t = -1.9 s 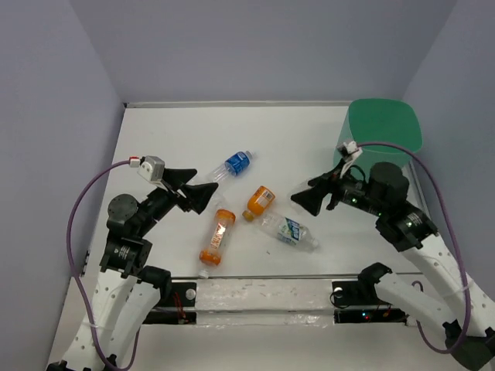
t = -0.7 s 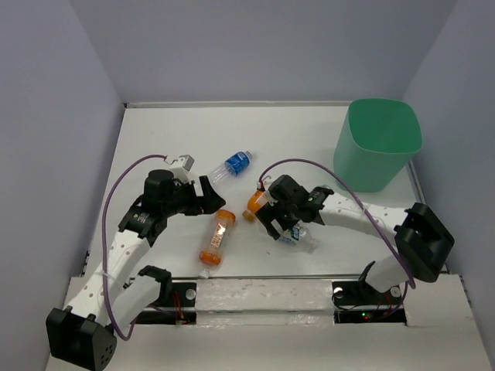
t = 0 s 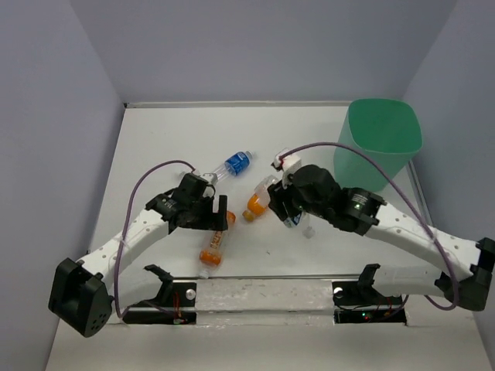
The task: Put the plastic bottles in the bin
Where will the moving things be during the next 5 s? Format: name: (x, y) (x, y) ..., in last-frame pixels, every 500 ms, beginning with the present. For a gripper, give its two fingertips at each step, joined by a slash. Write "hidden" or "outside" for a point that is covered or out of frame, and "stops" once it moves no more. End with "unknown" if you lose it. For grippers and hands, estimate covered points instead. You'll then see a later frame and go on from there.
clear bottle with blue-green label: (284, 206) (374, 112) (382, 112) hidden hidden hidden hidden hidden hidden hidden hidden
tall bottle with orange label: (217, 240) (217, 240) (218, 235) (241, 205) (277, 186) (287, 183) (288, 185) (288, 191) (293, 189) (318, 152) (346, 147)
robot's left gripper: (202, 225)/(227, 227) (205, 235)/(229, 240) (212, 239)/(225, 242) (235, 192)/(248, 196) (282, 184)/(293, 191) (289, 180)/(300, 189) (287, 179)/(300, 189) (291, 188)/(302, 198) (293, 186)/(306, 197) (255, 184)/(280, 193) (246, 189)/(270, 196)
robot's right gripper: (271, 202)/(284, 191) (386, 74)/(411, 78) (370, 99)/(400, 106) (340, 121)/(362, 118) (291, 177)/(297, 164) (286, 177)/(292, 166) (285, 175)/(290, 163) (289, 164)/(297, 153) (283, 163)/(288, 159) (334, 92)/(350, 92) (388, 71)/(412, 79)

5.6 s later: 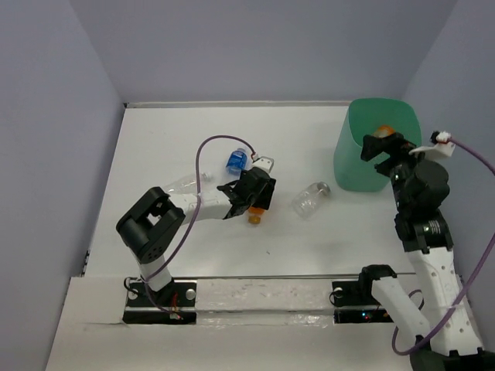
small orange bottle: (258, 203) (261, 202) (264, 199) (269, 185) (320, 130) (368, 121) (368, 136) (359, 139) stops
clear jar with silver lid: (311, 198) (311, 198) (310, 198) (311, 201) (321, 202) (320, 213) (319, 212) (335, 178) (373, 125) (378, 133) (374, 141)
robot's left gripper: (252, 193)/(268, 198) (255, 193)/(272, 198) (259, 190)/(275, 195) (260, 176)/(277, 181) (309, 108)/(328, 112) (364, 103)/(383, 108) (368, 100)/(394, 107) (282, 107)/(310, 114) (217, 178)/(244, 178) (212, 179)/(238, 178) (222, 163)/(247, 163)
robot's right gripper: (363, 137)/(387, 149) (328, 195)/(340, 212) (308, 194)/(320, 211) (306, 186)/(315, 199) (319, 190)/(328, 200) (311, 209)/(322, 219) (311, 206)/(321, 214) (323, 179)/(336, 183) (366, 99)/(391, 108) (379, 103)/(409, 114) (344, 125)/(368, 129)

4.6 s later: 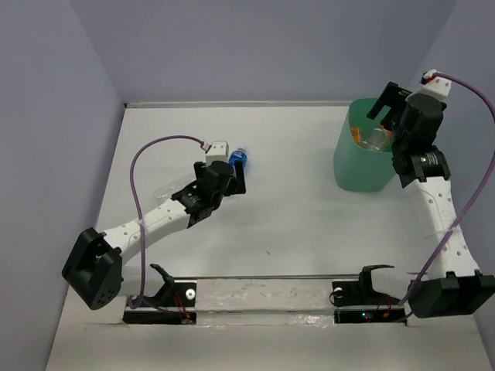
clear bottle with blue label: (234, 172) (235, 172) (237, 172) (244, 170) (262, 173) (266, 177) (273, 174) (305, 147) (373, 104) (382, 122) (382, 137)
robot's left gripper: (215, 178)/(241, 178) (224, 161)/(249, 161) (229, 167)/(247, 169) (236, 166)/(253, 167) (260, 172)/(274, 178) (265, 172)/(277, 181) (266, 172)/(281, 183) (243, 170)/(263, 181) (198, 172)/(224, 178) (188, 177)/(216, 180) (178, 180)/(206, 178)
robot's right gripper: (380, 100)/(411, 112) (316, 144)/(338, 144) (285, 169)/(306, 164) (290, 165)/(311, 161) (271, 167)/(292, 164) (266, 163)/(285, 161) (269, 160)/(278, 160) (316, 126)/(326, 128) (401, 75)/(418, 82) (392, 93)/(423, 105) (297, 110)/(326, 108)

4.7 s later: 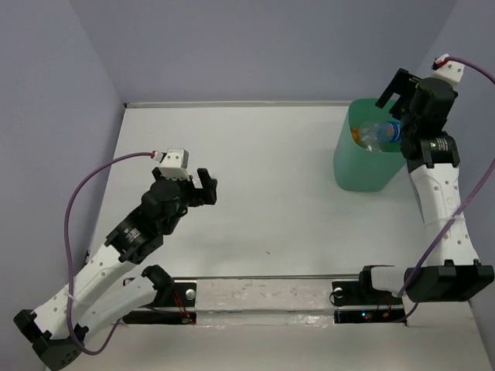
clear unlabelled bottle: (182, 190) (182, 190) (182, 190) (182, 190) (179, 190) (179, 190) (184, 196) (188, 200) (190, 204) (190, 203) (193, 202)
robot's left gripper: (187, 178)/(215, 179) (166, 185)/(194, 181) (167, 180)/(193, 181) (164, 183)/(189, 186) (169, 185)/(194, 189) (176, 179)/(202, 180) (171, 176)/(197, 177) (169, 159)/(197, 156) (168, 161)/(195, 156) (175, 159)/(201, 163) (178, 167)/(204, 171)
robot's right gripper: (389, 91)/(420, 104) (257, 153)/(282, 144) (247, 179)/(269, 168) (257, 186)/(277, 174) (254, 191)/(274, 179) (249, 188)/(270, 177) (252, 184)/(273, 174) (234, 193)/(255, 192) (199, 189)/(219, 196) (191, 182)/(210, 191) (184, 181)/(204, 189)

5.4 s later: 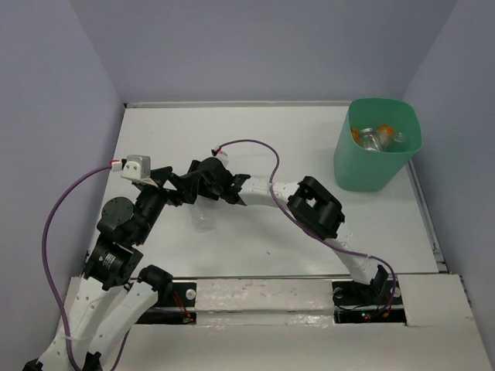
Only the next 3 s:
clear unlabelled bottle: (203, 201) (211, 202) (280, 168) (392, 98) (386, 121) (409, 104) (408, 126)
robot's left gripper: (173, 166)/(200, 170) (169, 166)/(197, 169) (169, 166)/(196, 169) (176, 169)/(203, 174) (177, 169)/(203, 175) (176, 168)/(203, 173) (177, 156)/(204, 161)
robot's right gripper: (182, 186)/(202, 192) (195, 197)/(206, 198) (240, 156)/(255, 156) (398, 76)/(415, 87) (382, 95)/(408, 110) (399, 95)/(425, 112) (402, 140)/(429, 147)

